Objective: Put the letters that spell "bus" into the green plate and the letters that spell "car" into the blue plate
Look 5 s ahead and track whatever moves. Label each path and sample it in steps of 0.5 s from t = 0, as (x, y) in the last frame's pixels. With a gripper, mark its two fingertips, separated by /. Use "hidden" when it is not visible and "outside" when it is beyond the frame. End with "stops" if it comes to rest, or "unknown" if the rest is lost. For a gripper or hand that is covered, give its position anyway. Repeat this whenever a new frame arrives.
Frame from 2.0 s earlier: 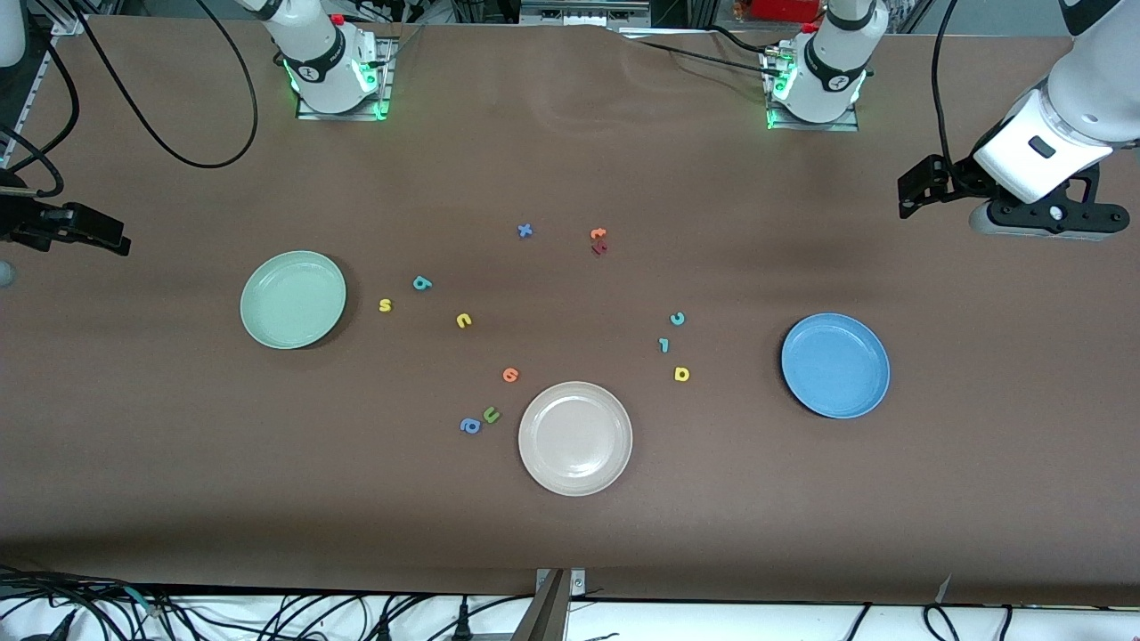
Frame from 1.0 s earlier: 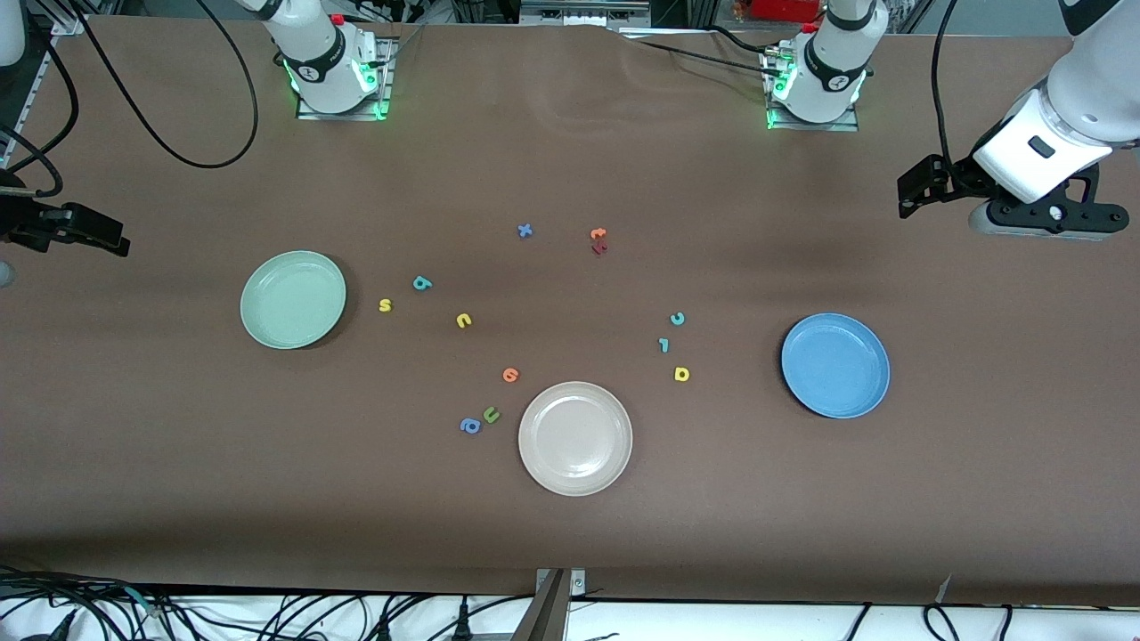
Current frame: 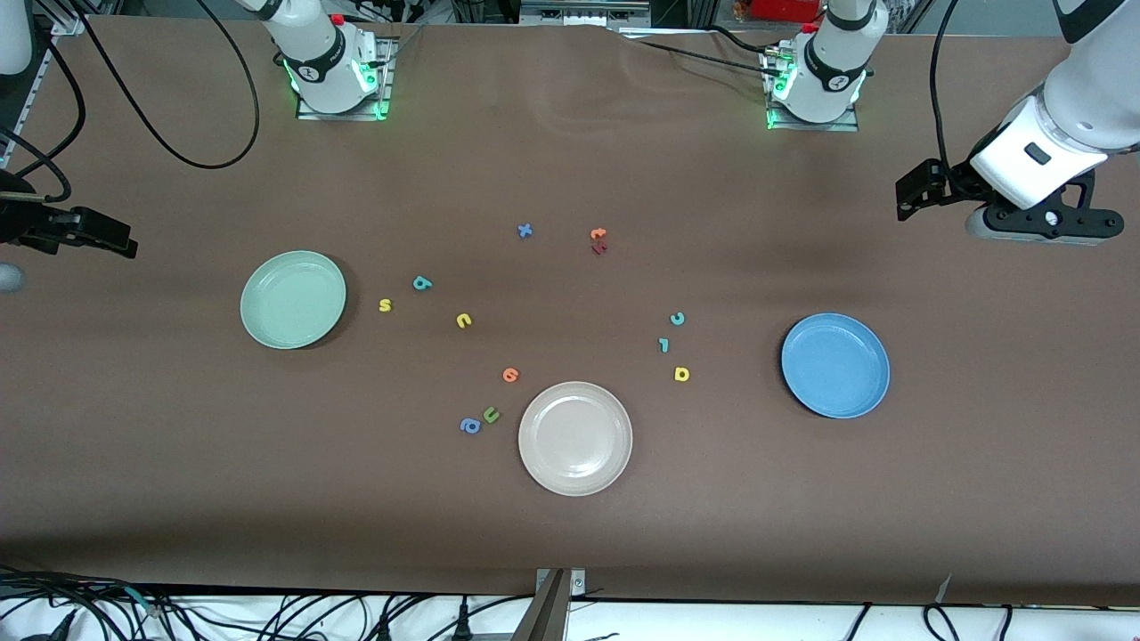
robot's left gripper: (902, 216)/(972, 221) (902, 216)/(972, 221) (902, 216)/(972, 221) (902, 216)/(972, 221) (902, 216)/(972, 221) (903, 219)/(972, 224) (895, 222)/(963, 227) (789, 260)/(849, 275) (690, 301)/(737, 323) (674, 311)/(716, 331) (662, 312)/(695, 328)
robot's right gripper: (61, 248)/(132, 251) (62, 247)/(133, 250) (61, 247)/(132, 250) (62, 247)/(132, 250) (62, 247)/(132, 250) (62, 247)/(132, 250) (64, 246)/(134, 251) (127, 243)/(191, 259) (254, 270)/(300, 299) (332, 278)/(370, 304) (372, 291)/(397, 307)

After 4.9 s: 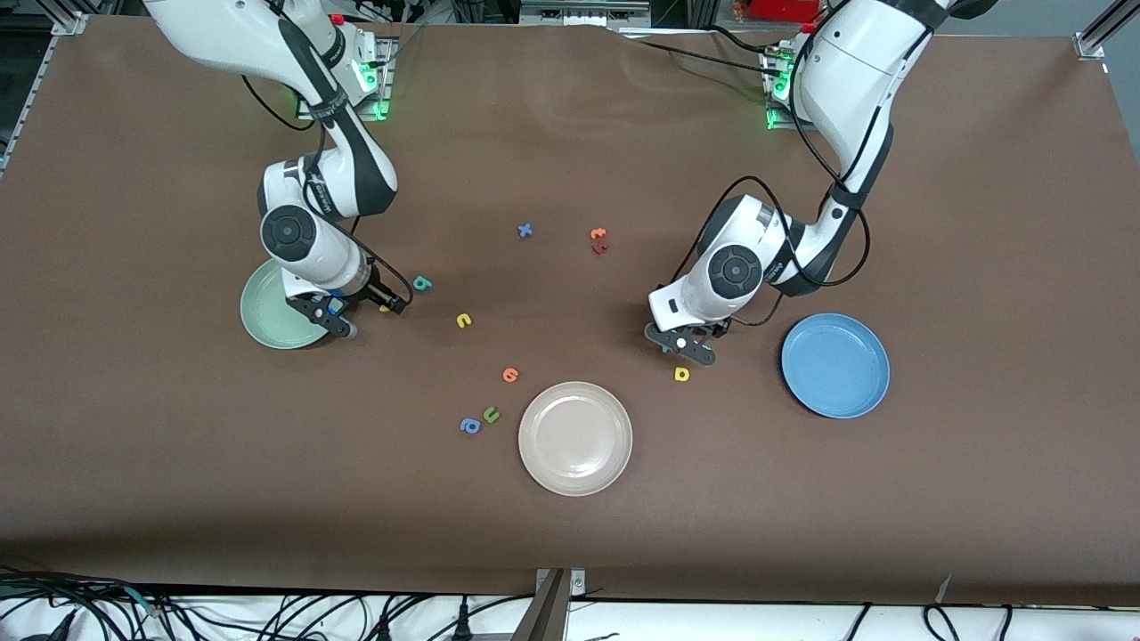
yellow letter s: (385, 304) (385, 304) (385, 304) (385, 304) hidden hidden hidden hidden hidden hidden (271, 296)
robot's left gripper: (661, 310)/(698, 329) (669, 317)/(683, 324) (694, 330)/(708, 337) (791, 353)/(805, 361) (788, 346)/(817, 364) (679, 310)/(719, 336) (651, 323)/(688, 344) (651, 334)/(673, 345) (657, 340)/(666, 345) (667, 344)/(675, 348) (780, 371)/(788, 375)
robot's right gripper: (367, 288)/(397, 307) (374, 296)/(400, 310) (378, 301)/(400, 312) (384, 304)/(394, 309) (326, 284)/(337, 290) (261, 278)/(273, 282) (268, 288)/(280, 292) (243, 279)/(283, 293) (258, 266)/(303, 286) (351, 269)/(392, 295) (408, 280)/(443, 307)

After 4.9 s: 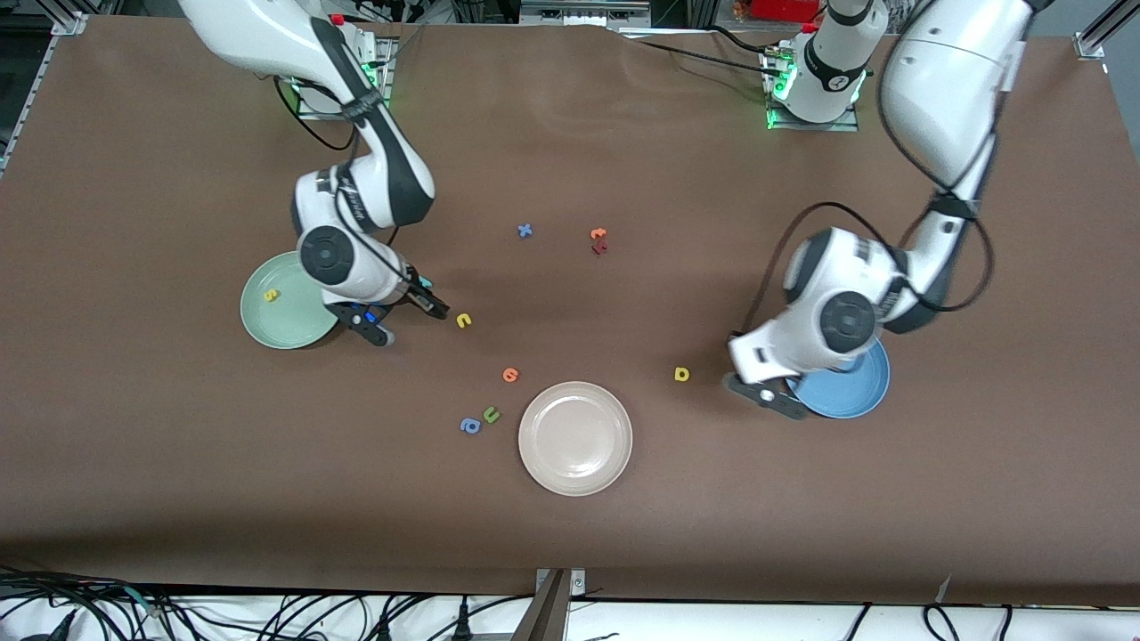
robot's left gripper: (746, 362)/(755, 366) (824, 374)/(837, 384) (738, 349)/(778, 377) (683, 354)/(721, 379) (662, 365)/(688, 383) (667, 370)/(693, 387) (672, 373)/(687, 383) (672, 372)/(685, 381) (700, 362)/(713, 370) (804, 361)/(817, 368) (817, 356)/(847, 374)
robot's right gripper: (404, 280)/(440, 306) (399, 270)/(432, 296) (396, 271)/(428, 296) (398, 272)/(427, 295) (406, 272)/(435, 295) (416, 281)/(430, 292) (416, 279)/(427, 288) (353, 270)/(367, 279) (282, 278)/(296, 285) (278, 279)/(307, 292) (299, 271)/(340, 297)

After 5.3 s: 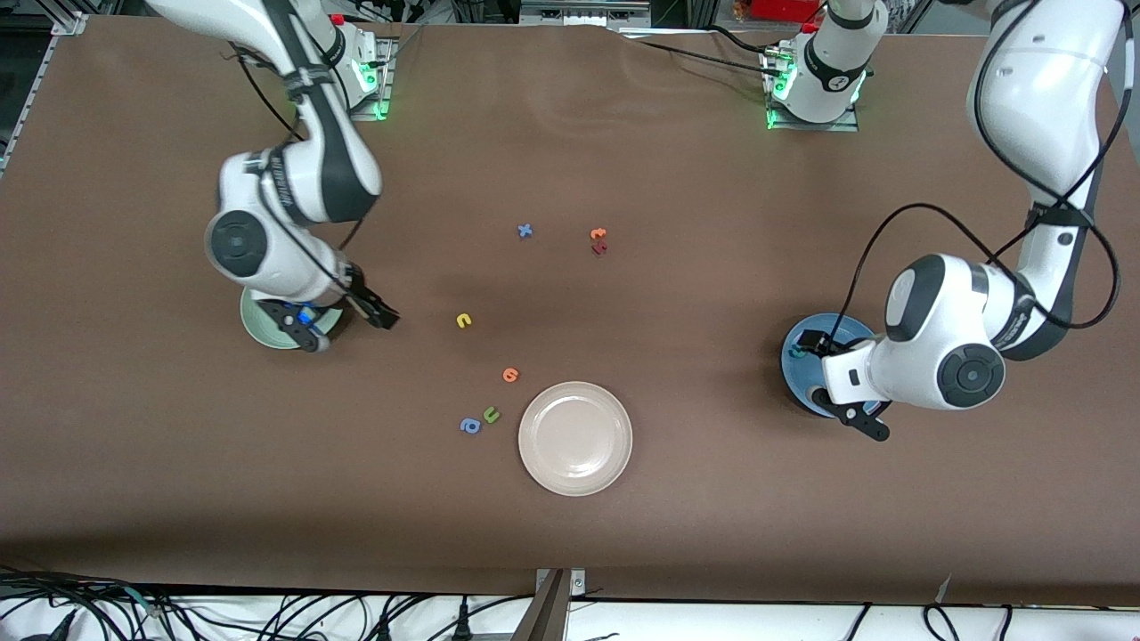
yellow letter u: (463, 320) (463, 320) hidden hidden hidden hidden (379, 301) (299, 285) hidden (297, 294) (297, 294)
robot's left gripper: (806, 348)/(849, 374) (855, 271)/(917, 296) (900, 232)/(971, 252) (903, 221)/(972, 237) (914, 221)/(983, 234) (899, 221)/(967, 228) stops
robot's right gripper: (356, 283)/(391, 315) (417, 312)/(441, 348) (458, 316)/(480, 351) (460, 314)/(481, 348) (465, 321)/(476, 339) (465, 323)/(473, 335) (391, 302)/(402, 315) (294, 284)/(307, 293) (291, 286)/(310, 296) (245, 267)/(287, 290) (189, 248)/(239, 271)

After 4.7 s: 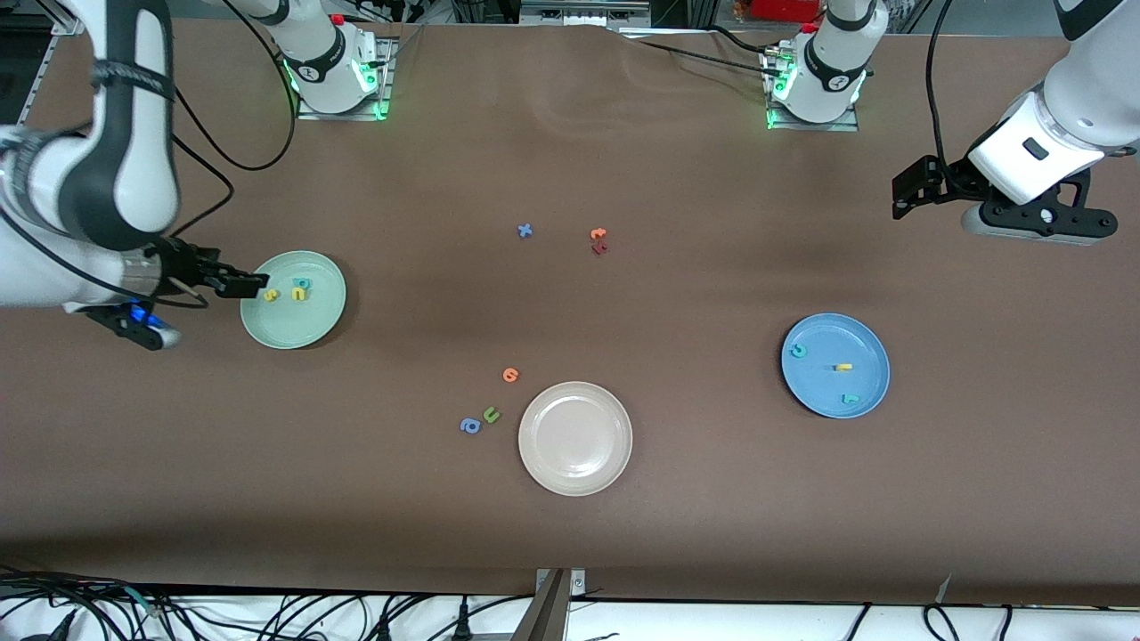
robot's right gripper: (219, 256)/(264, 279) (172, 246)/(223, 269) (145, 244)/(196, 266) (111, 243)/(164, 263) (67, 228)/(131, 242) (80, 230)/(143, 243) stops

